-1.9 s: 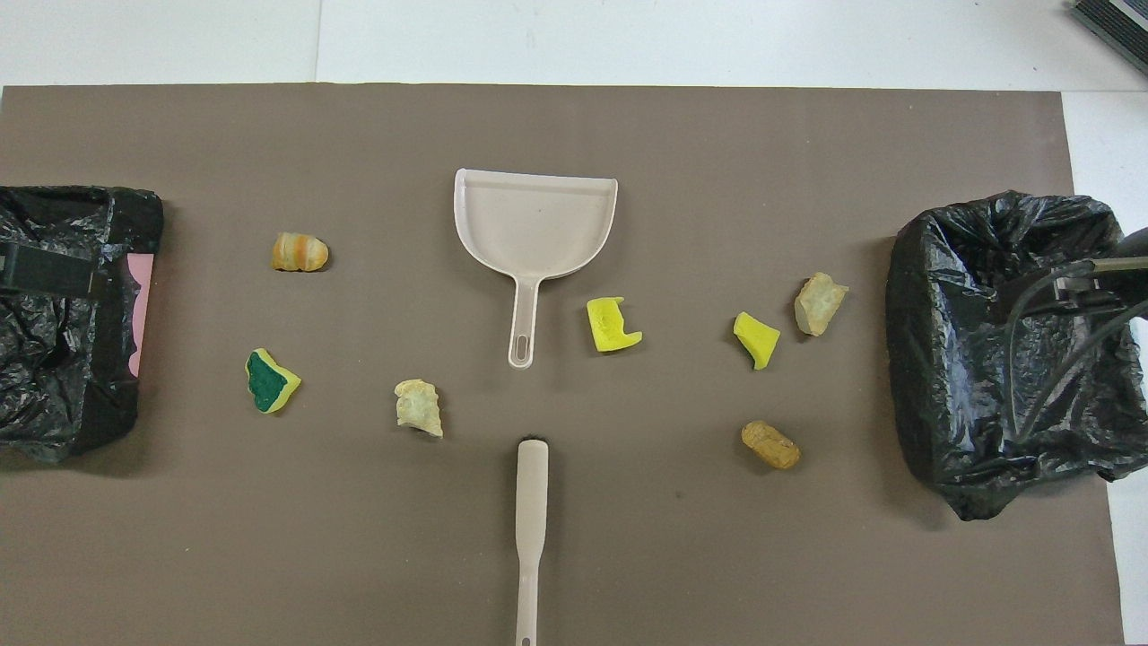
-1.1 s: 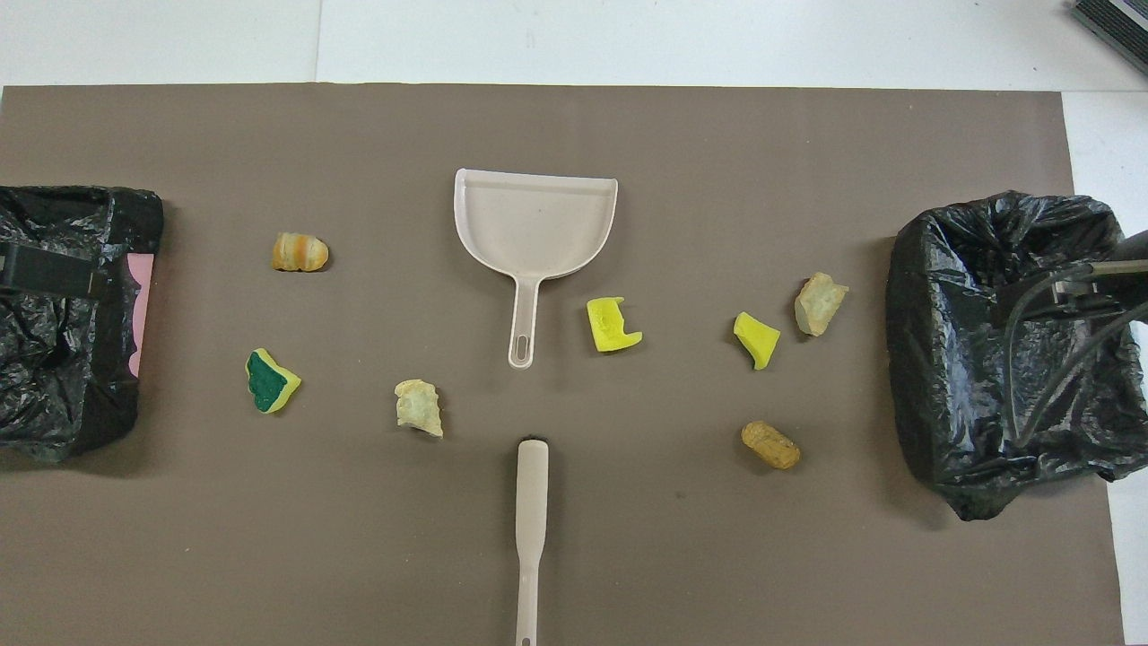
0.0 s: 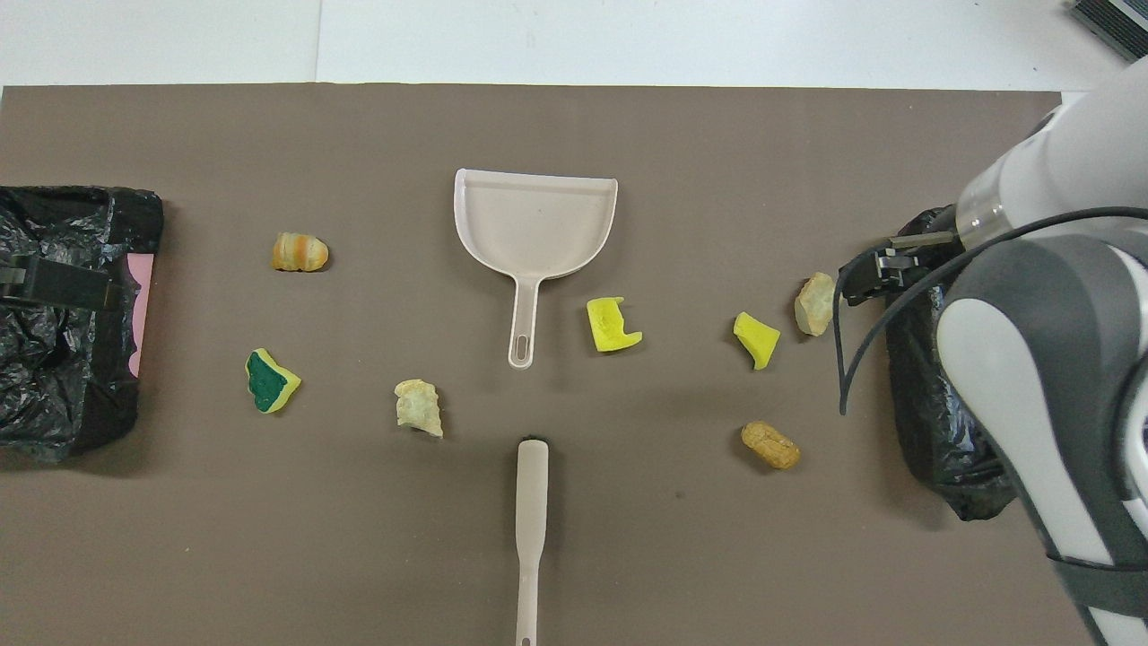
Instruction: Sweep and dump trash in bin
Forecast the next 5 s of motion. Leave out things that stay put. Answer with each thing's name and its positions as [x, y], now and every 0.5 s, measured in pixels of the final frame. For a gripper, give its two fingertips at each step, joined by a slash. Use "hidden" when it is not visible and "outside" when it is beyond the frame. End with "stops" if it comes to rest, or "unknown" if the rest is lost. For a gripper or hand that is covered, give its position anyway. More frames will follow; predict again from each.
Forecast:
beige dustpan: [535, 237] [535, 237] [535, 237] [535, 237] [535, 237] [535, 237] [550, 212] [557, 196] [553, 231] [543, 281] [544, 313]
beige hand brush: [531, 538] [531, 538] [531, 538] [531, 538] [531, 538] [531, 538] [531, 538] [531, 539] [520, 525] [481, 477] [407, 459]
robot's left gripper: [105, 297]/outside [200, 342]/[100, 328] [399, 466]/[315, 446] [481, 552]/[407, 531] [529, 601]/[457, 586] [552, 604]/[482, 589] [553, 614]/[488, 600] [547, 615]/[498, 606] [532, 610]/[513, 606] [498, 554]/[478, 552] [410, 518]/[389, 517]
robot's right gripper: [941, 288]/[853, 295] [809, 275]/[729, 279] [681, 301]/[606, 301] [574, 297]/[506, 290] [547, 316]/[485, 312] [541, 321]/[509, 320] [551, 301]/[529, 299] [596, 279]/[571, 283] [642, 297]/[624, 313] [652, 305]/[643, 327] [649, 319]/[644, 342]

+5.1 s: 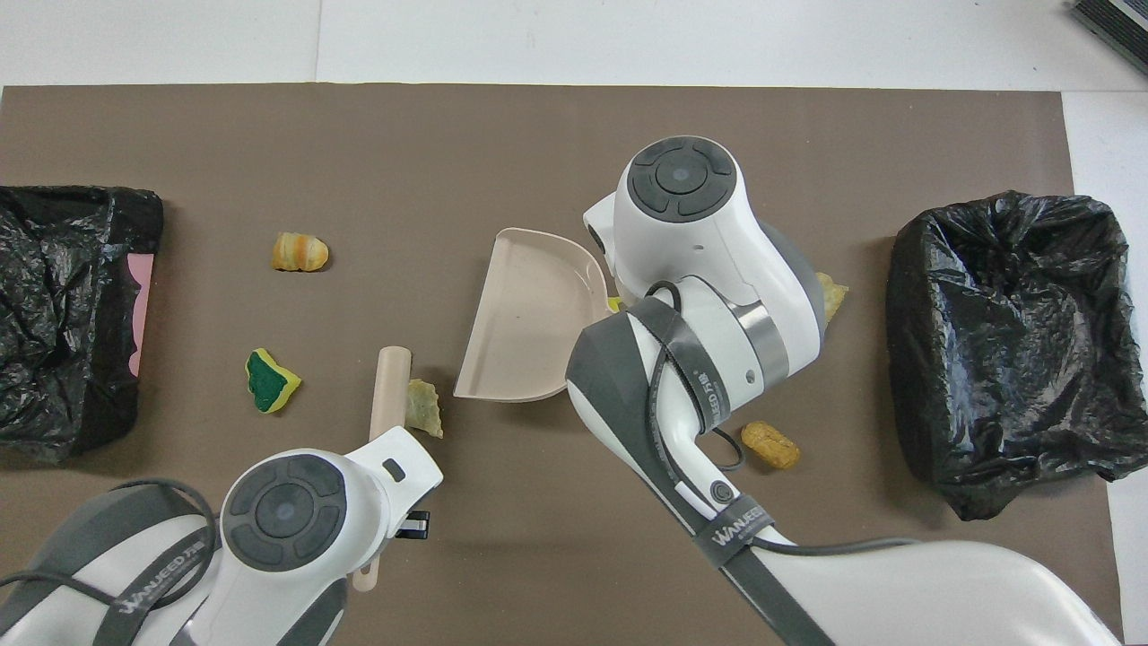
beige dustpan: [545, 319] [525, 359] [527, 377] [526, 387] [520, 391] [514, 393] [513, 393] [515, 391] [517, 388] stops
beige hand brush: [380, 459] [273, 426] [229, 421] [239, 423] [326, 431] [415, 442] [413, 408] [331, 337] [243, 282] [223, 277] [308, 316]
striped croissant piece: [300, 253] [300, 253] [300, 253] [300, 253] [300, 253] [300, 253] [300, 253] [300, 253] [300, 253] [312, 261] [369, 302]
green and yellow sponge piece: [271, 380] [271, 380] [271, 380] [298, 383] [368, 391] [452, 400] [472, 386] [457, 367] [458, 360] stops
torn pastry piece: [418, 407] [418, 407] [418, 407] [423, 408] [434, 410] [482, 411] [513, 408] [516, 404] stops
robot's left gripper: [383, 522]/[361, 521] [279, 487]/[256, 489] [205, 466]/[182, 468] [216, 477]/[195, 479] [311, 483]/[291, 484] [428, 509]/[409, 508] [449, 476]/[430, 476] [332, 393]/[312, 392] [180, 327]/[161, 321] [177, 327]/[160, 317] [260, 368]/[246, 356]
robot's right gripper: [654, 319]/[650, 342] [631, 344]/[629, 367] [623, 359]/[622, 382] [617, 372]/[617, 395] stops

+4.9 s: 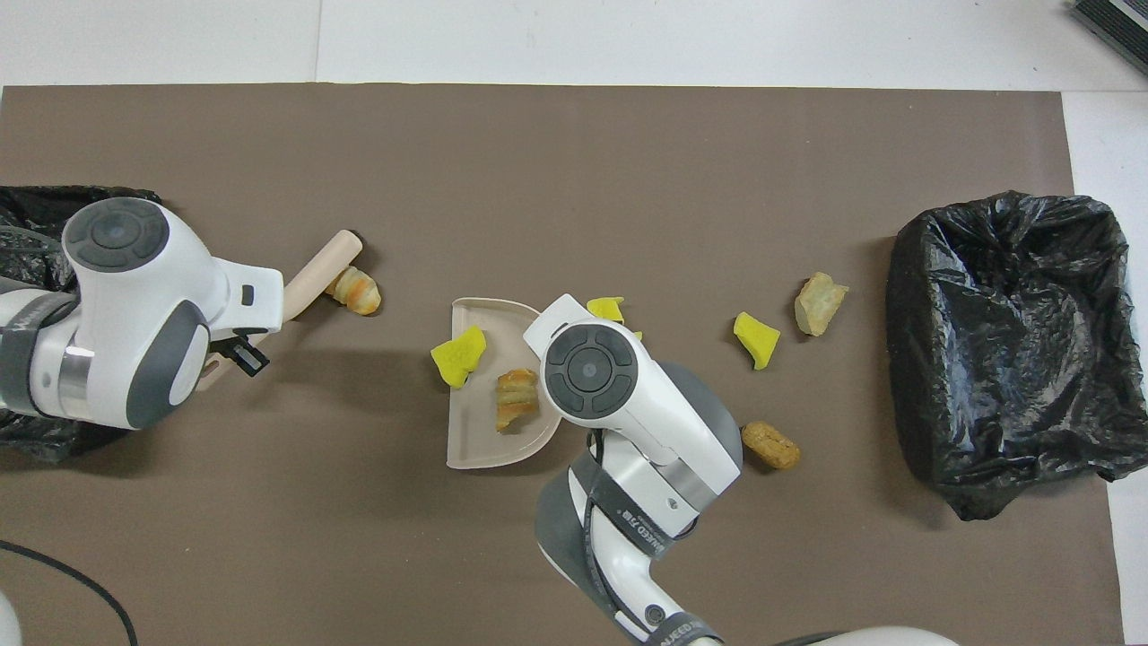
beige dustpan: [517, 384] [517, 375] [524, 375] [543, 371] [623, 338] [761, 301] [943, 296] [1081, 323] [1132, 335] [1139, 360] [1141, 356]
beige hand brush: [292, 303] [381, 374] [434, 400] [398, 407] [395, 458] [492, 539] [537, 579] stops
striped croissant piece: [353, 289] [443, 358] [486, 363] [501, 363] [576, 331] [707, 292] [878, 287] [1013, 313] [1043, 322] stops
green and yellow sponge piece: [459, 355] [486, 353] [531, 352] [549, 345] [628, 309] [766, 272] [939, 267] [1080, 290] [1115, 296] [1085, 303] [1068, 297]
torn pastry piece: [515, 398] [520, 390] [542, 395] [564, 388] [643, 359] [778, 327] [950, 322] [1092, 346] [1112, 354] [1040, 366] [1040, 364]
robot's left gripper: [243, 355]/[229, 343] [348, 435]/[334, 424] [416, 462]/[398, 455] [379, 462]/[359, 458] [388, 517]/[366, 516] [505, 600]/[484, 602] outside outside outside outside [544, 493]/[471, 497]
robot's right gripper: [612, 368]/[612, 390] [615, 361]/[615, 383] [620, 357]/[621, 379] [634, 344]/[637, 366] [715, 307]/[718, 331] [869, 271]/[873, 297] [1070, 267]/[1074, 293] outside outside outside outside

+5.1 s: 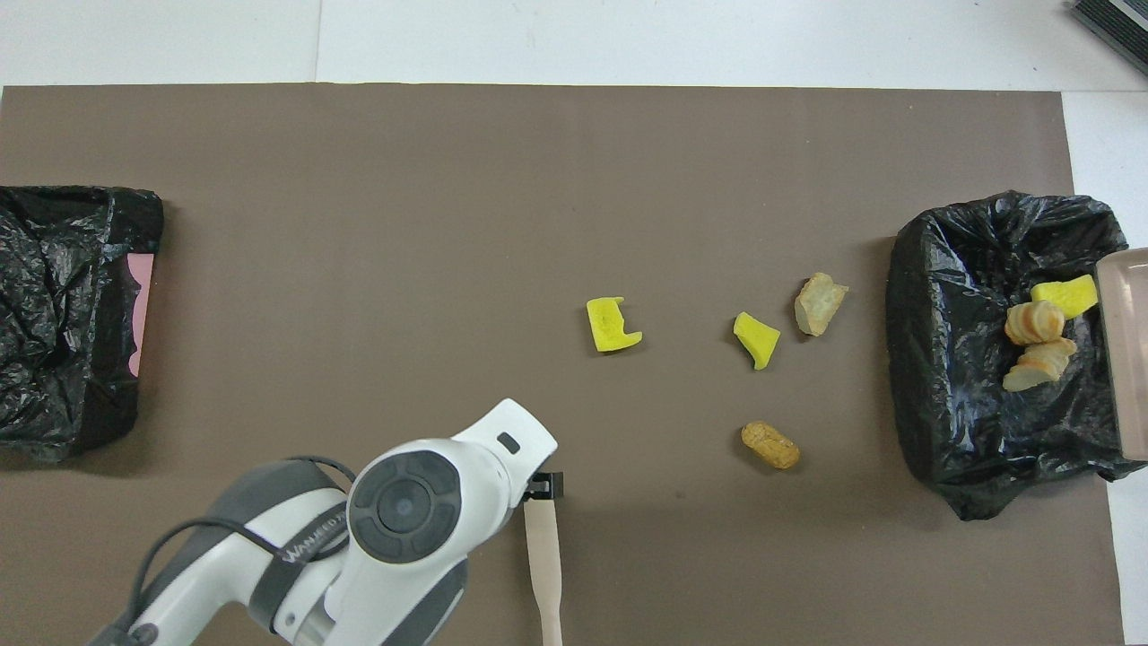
beige dustpan: [1141, 355] [1059, 340] [878, 310] [749, 265] [650, 238] [578, 229] [545, 226] stops
robot's left gripper: [532, 470]/[458, 472] [378, 345]/[300, 337] [194, 298]/[94, 285] [70, 298]/outside [38, 307]/outside [37, 310]/outside [27, 310]/outside [42, 312]/outside [36, 312]/outside [193, 263]/[90, 243] [395, 268]/[313, 245]
robot's right gripper: outside outside [1016, 304]/[1013, 331] [845, 299]/[833, 321] [726, 308]/[706, 320] [608, 316]/[586, 319] [552, 308]/[528, 307] [578, 317]/[509, 317] [576, 432]/[503, 439] [572, 575]/[500, 587] [573, 630]/[514, 635]

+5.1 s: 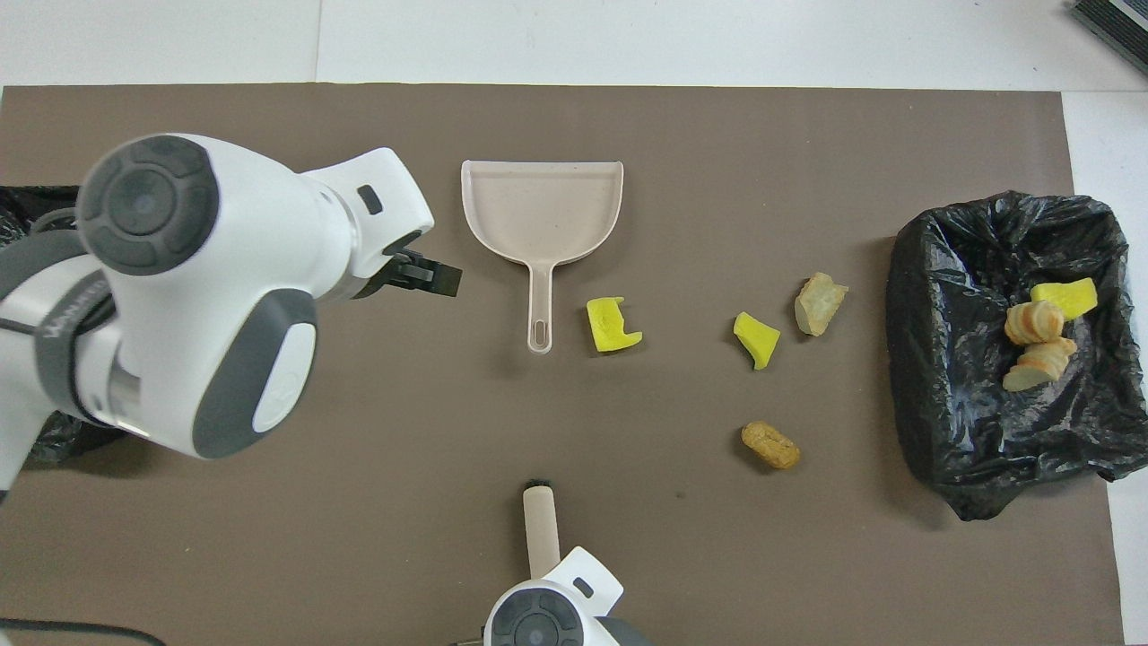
beige dustpan: [542, 226] [542, 226] [542, 226] [542, 226] [540, 225] [524, 203] [486, 212] [449, 253] [428, 300] [448, 350] [459, 368]
beige hand brush: [545, 580] [550, 583] [584, 571] [655, 538] [755, 493] [796, 502] [747, 469] [681, 438] [634, 427] [623, 428] [548, 441]
L-shaped yellow sponge piece: [612, 325] [612, 325] [612, 325] [612, 325] [612, 325] [612, 325] [612, 325] [608, 324] [601, 323] [589, 322] [540, 308]
yellow sponge wedge: [755, 339] [755, 339] [755, 339] [755, 339] [755, 339] [755, 339] [750, 328] [743, 319] stops
brown nugget: [770, 445] [770, 445] [770, 445] [770, 445] [770, 445] [770, 445] [721, 425] [655, 407] [605, 402] [591, 404] [502, 421]
robot's left gripper: [442, 275]/[363, 254] [550, 295]/[481, 284] [577, 316]/[511, 309] [554, 316]/[511, 313] [536, 310]/[509, 306] [509, 288]/[486, 282] [432, 287]/[412, 273] [350, 299]/[336, 277] [317, 330]/[311, 306] [331, 375]/[329, 352] [344, 392]/[342, 368]
robot's right gripper: [569, 634]/[523, 636] [562, 636]/[532, 637] [568, 637]/[549, 635] [658, 590]/[637, 584] [771, 540]/[750, 532] [816, 561]/[796, 553] [753, 511]/[735, 505] [686, 474]/[668, 470] [651, 462]/[633, 461] [642, 464]/[623, 463] [563, 477]/[544, 478]

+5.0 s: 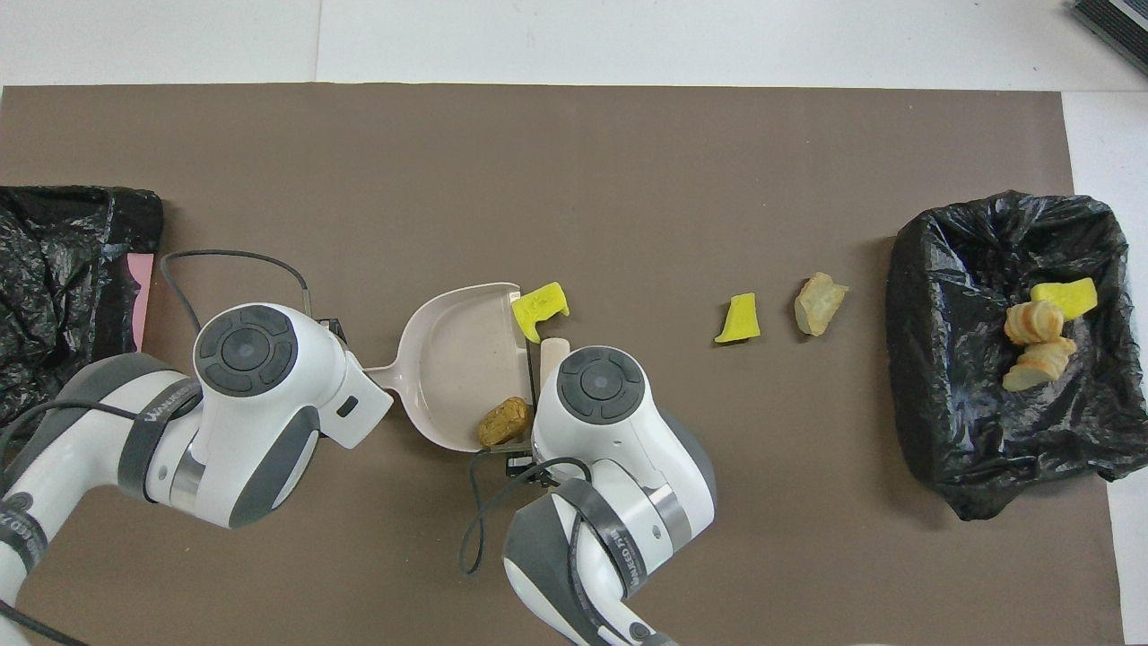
beige hand brush: [549, 441] [533, 414] [644, 373] hidden hidden hidden [646, 391] [590, 408] [519, 431] [517, 434] [543, 424]
L-shaped yellow sponge piece: [540, 309] [528, 300] [571, 325] [574, 328] [574, 328] [574, 328] [568, 327] [511, 326] [457, 325] stops
yellow sponge wedge: [739, 319] [739, 319] hidden [739, 319] [739, 319] [717, 324] [648, 334] [543, 347] [465, 353] [441, 356] [450, 359]
pale bread chunk: [820, 303] [820, 303] [820, 303] hidden [820, 303] [770, 307] [678, 320] [569, 343] [489, 362] [470, 365] [484, 362]
brown nugget: [502, 422] [486, 406] [490, 407] [490, 407] [492, 405] [494, 406] [495, 406] [494, 406] [477, 410] [457, 412] [457, 407]
robot's right gripper: [564, 478]/[545, 478] [532, 451]/[513, 451] [668, 405]/[648, 403] [802, 384]/[781, 384] [855, 397]/[835, 397] [807, 399]/[788, 400] [708, 416]/[690, 418] [601, 440]/[583, 443] [524, 478]/[506, 482] [527, 471]/[508, 475] [588, 463]/[568, 466]

